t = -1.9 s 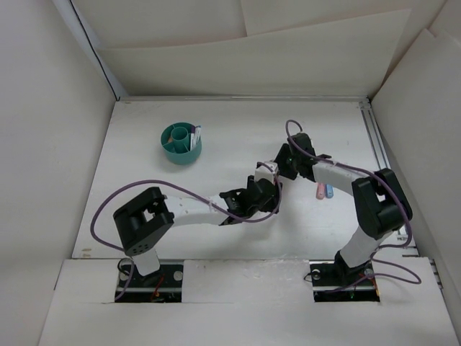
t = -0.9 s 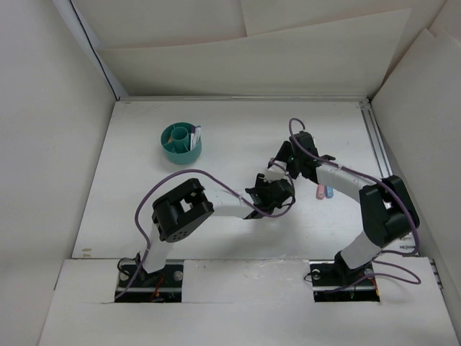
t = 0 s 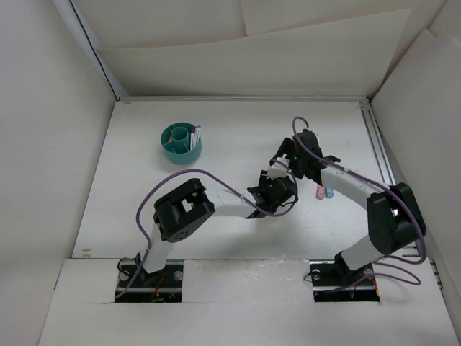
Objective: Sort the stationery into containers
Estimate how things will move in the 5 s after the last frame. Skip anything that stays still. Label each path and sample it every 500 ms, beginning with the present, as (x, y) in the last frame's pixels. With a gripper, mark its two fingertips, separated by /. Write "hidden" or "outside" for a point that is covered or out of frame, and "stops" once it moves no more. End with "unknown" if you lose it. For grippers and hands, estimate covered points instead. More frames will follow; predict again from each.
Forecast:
robot's left gripper: (267, 186)/(277, 188) (245, 170)/(255, 171) (195, 128)/(206, 125) (169, 117)/(180, 113) (168, 135)/(178, 131) (169, 135)/(179, 131) (169, 135)/(179, 131) (168, 116)/(182, 110) (243, 134)/(248, 135) (297, 185)/(307, 189) (313, 177)/(325, 181)
robot's right gripper: (270, 162)/(285, 170) (294, 139)/(310, 148) (299, 143)/(314, 151) (299, 144)/(314, 152) (299, 144)/(314, 152) (299, 144)/(314, 152) (299, 144)/(314, 152) (299, 143)/(314, 152) (326, 145)/(326, 145) (354, 131)/(364, 140) (347, 128)/(358, 137)

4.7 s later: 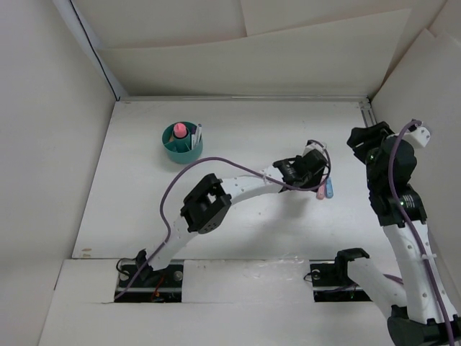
robot's left gripper: (304, 182)/(315, 186) (313, 178)/(326, 182) (315, 182)/(326, 186) (315, 181)/(320, 183) (303, 180)/(310, 184) (303, 179)/(311, 183) (292, 178)/(297, 180) (196, 109)/(201, 106) (154, 118)/(158, 115) (155, 115)/(159, 112) (152, 122)/(156, 119)
robot's right gripper: (356, 128)/(366, 137) (345, 128)/(355, 136) (343, 128)/(353, 136) (342, 128)/(353, 136) (340, 130)/(350, 137) (339, 130)/(349, 137) (338, 130)/(349, 137) (328, 133)/(339, 139) (324, 135)/(334, 141) stops

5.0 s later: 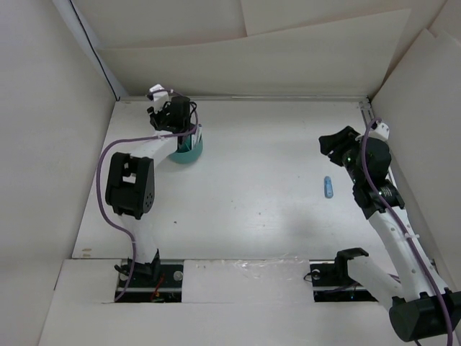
robot's left gripper: (152, 122)/(156, 119) (153, 124)/(157, 121) (153, 125)/(157, 121) (154, 125)/(160, 121) (156, 126)/(162, 122) (122, 124)/(125, 119) (129, 135)/(133, 129) (128, 132)/(133, 123) (127, 132)/(131, 125) (127, 131)/(131, 125) (129, 129)/(133, 123)
robot's right gripper: (321, 137)/(331, 142) (321, 137)/(331, 142) (319, 136)/(329, 141) (319, 136)/(329, 141) (318, 136)/(328, 142) (317, 136)/(327, 142) (314, 138)/(324, 143) (304, 141)/(315, 146) stops

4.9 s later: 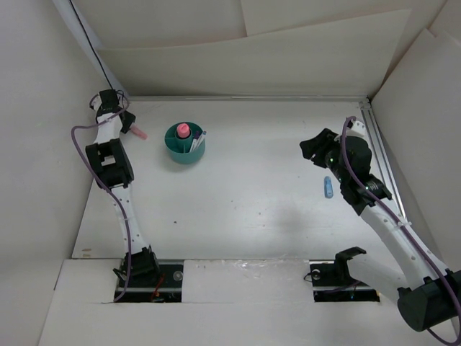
pink mini highlighter: (138, 133) (139, 133) (139, 135) (140, 135) (140, 135) (140, 136) (172, 98) hidden hidden hidden hidden
robot's left gripper: (130, 128)/(133, 123) (130, 131)/(134, 126) (127, 137)/(134, 130) (131, 136)/(137, 130) (131, 136)/(136, 131) (132, 135)/(136, 131) (160, 89)/(165, 86) (160, 92)/(166, 90) (160, 111)/(166, 109) stops

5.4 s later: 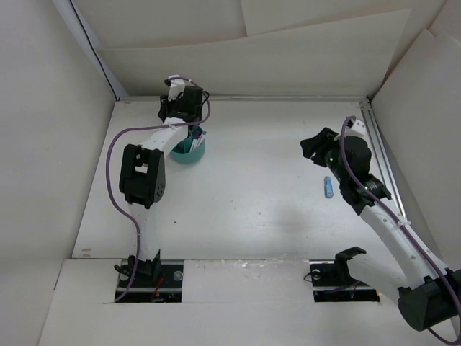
robot's left gripper: (160, 115)/(166, 113) (162, 117)/(168, 116) (165, 117)/(170, 116) (167, 119)/(172, 117) (166, 122)/(175, 118) (170, 110)/(180, 106) (186, 130)/(187, 129) (185, 134)/(186, 133) (188, 122)/(189, 121) stops
robot's right gripper: (302, 141)/(313, 145) (302, 141)/(313, 145) (303, 140)/(314, 144) (303, 140)/(314, 144) (304, 139)/(315, 143) (308, 142)/(308, 142) (277, 150)/(277, 150) (224, 156)/(224, 156) (205, 151)/(205, 151) (202, 146)/(202, 146) (204, 140)/(204, 140)

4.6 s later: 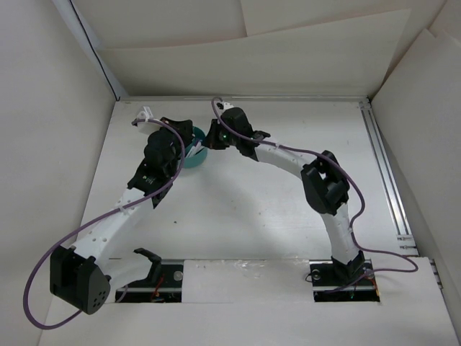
robot's left gripper: (189, 121)/(190, 120) (189, 121)/(190, 120) (191, 122)/(192, 121) (191, 122)/(192, 121) (190, 122)/(191, 121) (172, 125)/(173, 124) (164, 143)/(166, 141) (165, 143)/(166, 142) (169, 149)/(170, 148) (176, 137)/(177, 136) (250, 152)/(252, 152)
robot's right gripper: (203, 143)/(203, 143) (205, 141)/(205, 141) (204, 141)/(211, 141) (205, 138)/(206, 138) (197, 129)/(203, 129) (221, 122)/(221, 122) (244, 142)/(244, 142) (249, 147)/(249, 147) (249, 147)/(249, 147) (252, 147)/(252, 147) (311, 135)/(325, 144)

